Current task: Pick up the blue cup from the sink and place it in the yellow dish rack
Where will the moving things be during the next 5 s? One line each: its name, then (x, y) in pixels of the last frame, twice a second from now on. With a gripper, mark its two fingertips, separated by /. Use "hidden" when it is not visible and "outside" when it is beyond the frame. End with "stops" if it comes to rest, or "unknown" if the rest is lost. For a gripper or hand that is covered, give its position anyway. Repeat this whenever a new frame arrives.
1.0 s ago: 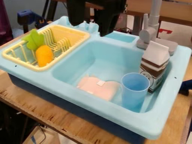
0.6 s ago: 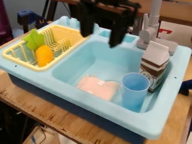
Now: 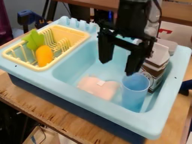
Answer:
blue cup: (135, 92) (135, 92) (134, 92) (130, 87) (118, 62) (98, 36) (77, 11) (71, 16) (67, 21) (68, 30) (69, 33)
black robot gripper: (104, 63)/(129, 75) (111, 71)/(135, 83) (115, 79)/(134, 86) (115, 81)/(124, 82) (110, 67)/(121, 67) outside outside (59, 7)/(65, 9) (56, 12)/(63, 14) (57, 25)/(64, 24) outside

